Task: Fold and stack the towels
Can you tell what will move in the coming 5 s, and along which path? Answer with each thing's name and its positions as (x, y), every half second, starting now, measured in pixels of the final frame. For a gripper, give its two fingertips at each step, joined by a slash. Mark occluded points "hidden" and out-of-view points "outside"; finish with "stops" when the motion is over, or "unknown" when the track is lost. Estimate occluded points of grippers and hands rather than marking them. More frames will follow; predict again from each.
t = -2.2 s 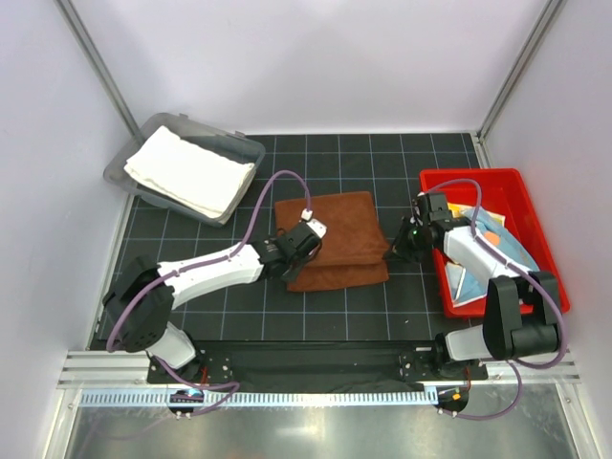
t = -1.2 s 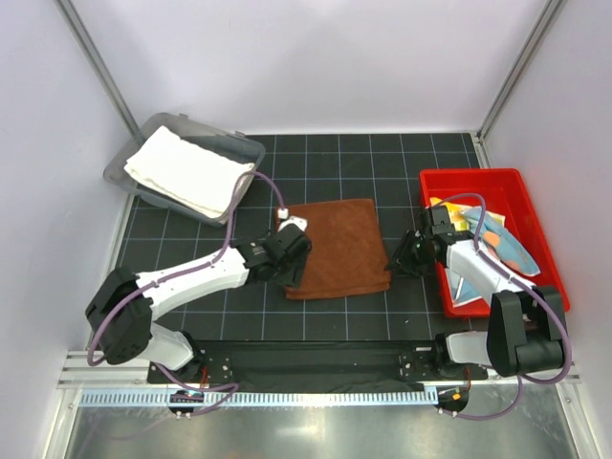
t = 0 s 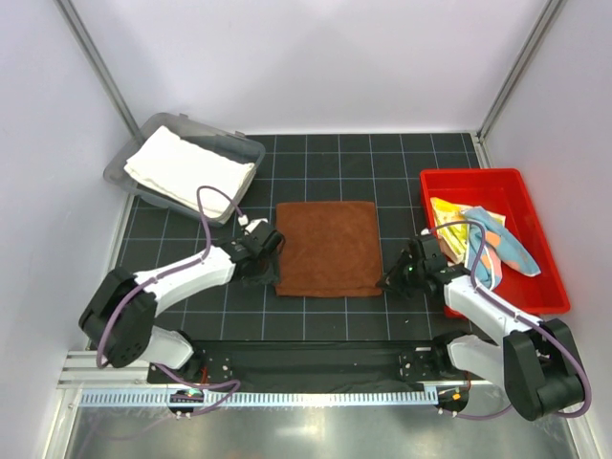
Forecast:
robot's left gripper: (261, 282)/(276, 280) (268, 282)/(281, 281) (272, 282)/(281, 281) (276, 280)/(276, 280) (280, 266)/(281, 266) (276, 275)/(280, 275) (277, 280)/(284, 279) (279, 278)/(283, 278) (280, 277)/(280, 277) (280, 263)/(280, 263) (270, 291)/(270, 291)
robot's right gripper: (378, 285)/(379, 285) (379, 284)/(380, 284) (380, 284)/(380, 285) (382, 284)/(382, 284) (383, 267)/(383, 267) (383, 269)/(384, 269) (383, 271)/(384, 271) (383, 273)/(384, 273) (383, 273)/(384, 273) (381, 263)/(381, 263) (383, 290)/(383, 290)

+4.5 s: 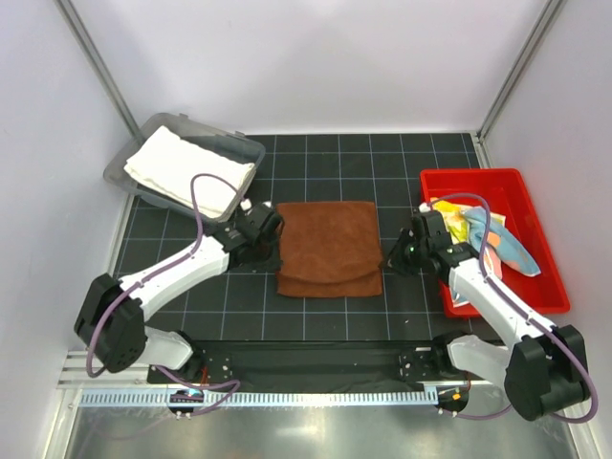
brown towel: (330, 249) (326, 255) (327, 261) (327, 261) (327, 261) (327, 261) (327, 261) (330, 259) stops
robot's left gripper: (279, 267)/(279, 267) (270, 291)/(270, 291) (269, 301)/(269, 301) (266, 273)/(281, 271) (274, 217)/(284, 217) (270, 207)/(281, 208) (276, 210)/(286, 213) (280, 209)/(280, 209) (280, 207)/(290, 212) (288, 208)/(297, 215) (289, 211)/(296, 217)
robot's right gripper: (381, 266)/(381, 266) (383, 289)/(383, 290) (386, 301)/(386, 301) (381, 281)/(388, 285) (361, 219)/(366, 220) (372, 211)/(380, 213) (370, 215)/(376, 216) (381, 215)/(381, 215) (371, 201)/(382, 203) (375, 212)/(381, 212) (377, 213)/(382, 213)

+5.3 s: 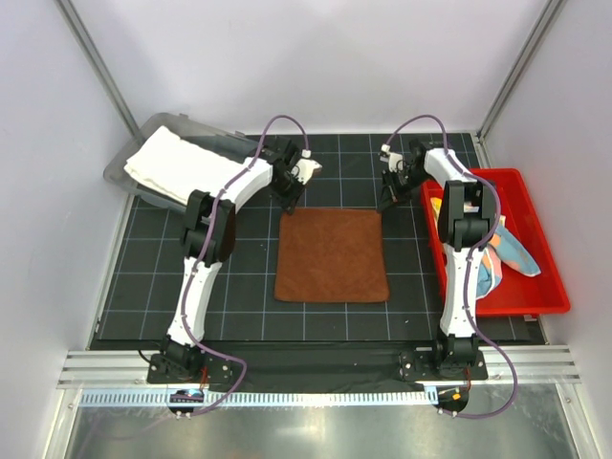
brown towel: (332, 255) (331, 254) (330, 254) (330, 249) (330, 240) (333, 229) (334, 226) (335, 231) (337, 238) (338, 243) (338, 245)
robot's left gripper: (292, 213)/(292, 213) (287, 209)/(291, 213) (286, 208)/(291, 213) (287, 211)/(287, 211) (284, 203)/(284, 203) (283, 192)/(283, 192) (282, 191)/(282, 191) (281, 204)/(281, 204) (287, 225)/(287, 225) (286, 238)/(286, 238) (287, 250)/(287, 250)
robot's right gripper: (378, 212)/(378, 212) (375, 208)/(378, 208) (373, 209)/(377, 209) (375, 211)/(375, 211) (375, 194)/(375, 194) (376, 175)/(376, 175) (378, 182)/(378, 182) (381, 184)/(381, 184) (389, 204)/(389, 204) (393, 216)/(393, 216) (392, 238)/(392, 238)

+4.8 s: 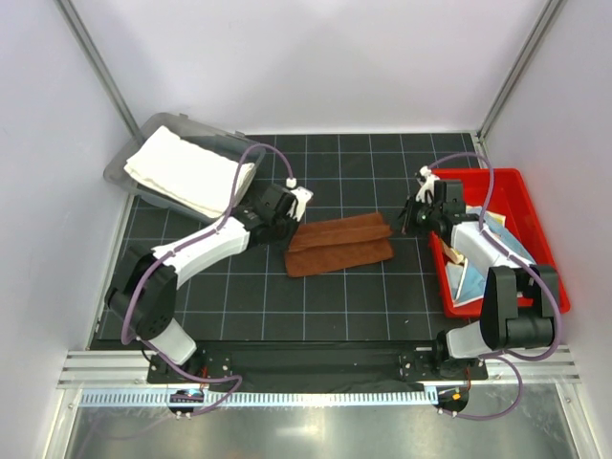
brown towel: (338, 245) (338, 246) (338, 247) (338, 247) (334, 250) (333, 251) (333, 251) (333, 251) (334, 254) (335, 256) (337, 258)
robot's left gripper: (287, 243)/(287, 243) (282, 260)/(288, 264) (295, 261)/(305, 265) (293, 267)/(308, 270) (261, 255)/(276, 252) (273, 270)/(285, 267) (271, 268)/(286, 265) (273, 268)/(284, 264) (280, 262)/(280, 262) (281, 280)/(281, 280) (287, 260)/(298, 257)
robot's right gripper: (393, 227)/(393, 227) (393, 244)/(398, 246) (386, 235)/(392, 237) (386, 246)/(400, 251) (378, 266)/(384, 267) (385, 266)/(393, 268) (381, 269)/(390, 274) (383, 271)/(384, 272) (385, 270)/(386, 271) (393, 273)/(394, 273) (394, 264)/(401, 268)

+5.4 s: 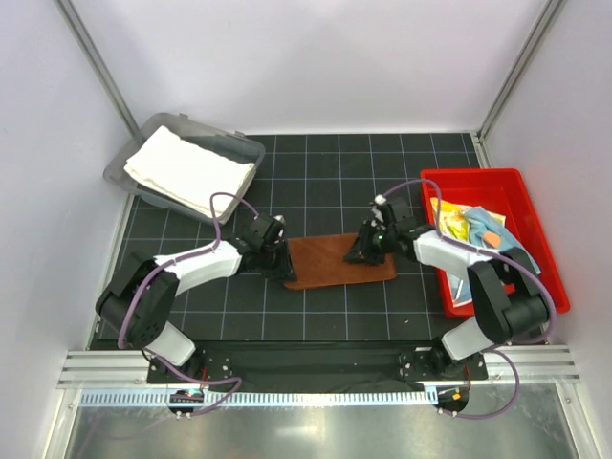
brown towel: (338, 260) (338, 261) (338, 261) (334, 259) (318, 252) (264, 219) (224, 187) (199, 165) stops
blue towel with orange dots: (488, 254) (488, 254) (488, 254) (488, 254) (488, 254) (488, 254) (488, 254) (488, 254) (488, 254) (487, 255) (480, 240)
robot's left gripper: (293, 279)/(296, 278) (281, 279)/(293, 275) (277, 266)/(292, 262) (294, 259)/(296, 259) (280, 240)/(281, 240) (238, 189)/(238, 189) (195, 153)/(195, 153) (174, 136)/(174, 136) (162, 129)/(190, 136) (273, 146)/(307, 152) (273, 187)/(304, 195)
robot's right gripper: (345, 260)/(349, 262) (315, 279)/(319, 280) (314, 279)/(318, 280) (314, 279)/(318, 280) (306, 247)/(326, 249) (322, 234)/(345, 237) (338, 227)/(360, 232) (338, 232)/(360, 239) (355, 190)/(382, 199) (478, 199)/(504, 219) (486, 230)/(486, 230)

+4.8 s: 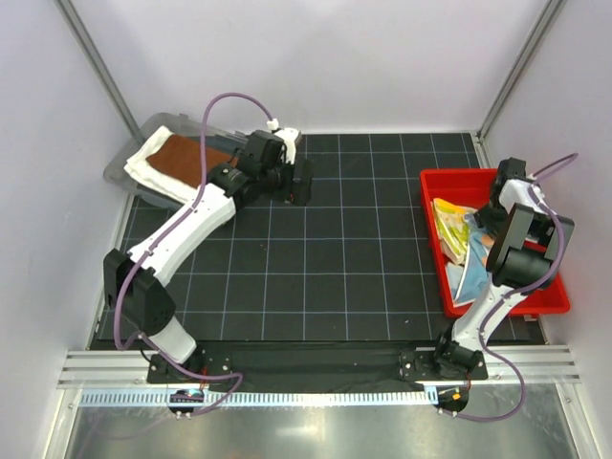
blue towel with orange dots: (487, 255) (467, 206) (409, 242) (350, 289) (335, 294) (335, 294) (335, 294) (336, 293) (340, 292) stops
yellow and white towel: (463, 229) (463, 218) stops
robot's left gripper: (278, 188)/(310, 196) (263, 180)/(296, 186) (235, 194)/(270, 194) (240, 242)/(271, 239) (235, 264)/(263, 258) (237, 291)/(260, 281) (235, 294)/(256, 286) (234, 293)/(255, 284) (239, 297)/(261, 288) (253, 283)/(274, 276) (268, 283)/(268, 283)
robot's right gripper: (481, 230)/(491, 239) (482, 166)/(483, 167) (370, 218)/(370, 218) (311, 284)/(313, 284) (299, 268)/(315, 266) (321, 275)/(335, 274) (309, 253)/(321, 248) (304, 259)/(311, 253) (330, 254)/(330, 254) (337, 248)/(337, 248) (336, 246)/(336, 246)

